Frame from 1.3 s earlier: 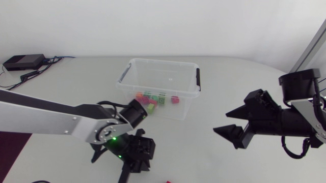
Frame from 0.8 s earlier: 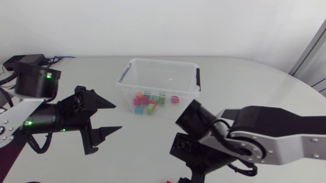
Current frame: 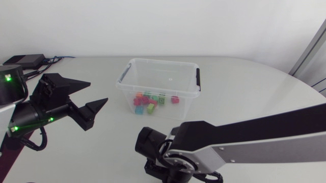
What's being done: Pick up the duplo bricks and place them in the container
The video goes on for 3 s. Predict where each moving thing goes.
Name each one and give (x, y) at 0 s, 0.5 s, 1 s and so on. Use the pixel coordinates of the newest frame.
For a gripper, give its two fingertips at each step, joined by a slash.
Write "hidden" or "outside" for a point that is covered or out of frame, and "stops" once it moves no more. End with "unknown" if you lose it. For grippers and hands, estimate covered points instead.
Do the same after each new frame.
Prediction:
red duplo brick: hidden (179, 117) (176, 115) (171, 112) (165, 108) stops
robot's left gripper: (92, 86)/(110, 103) (76, 75)/(100, 93) (59, 82)/(86, 96) (44, 83)/(76, 95) (26, 88)/(61, 96) (13, 97)/(51, 101) (22, 102)/(56, 104)
robot's right gripper: outside/(175, 181) (178, 166)/(183, 157) (178, 82)/(185, 76) (163, 80)/(172, 74) (186, 56)/(210, 44) (241, 65)/(275, 56) (260, 89)/(294, 84)

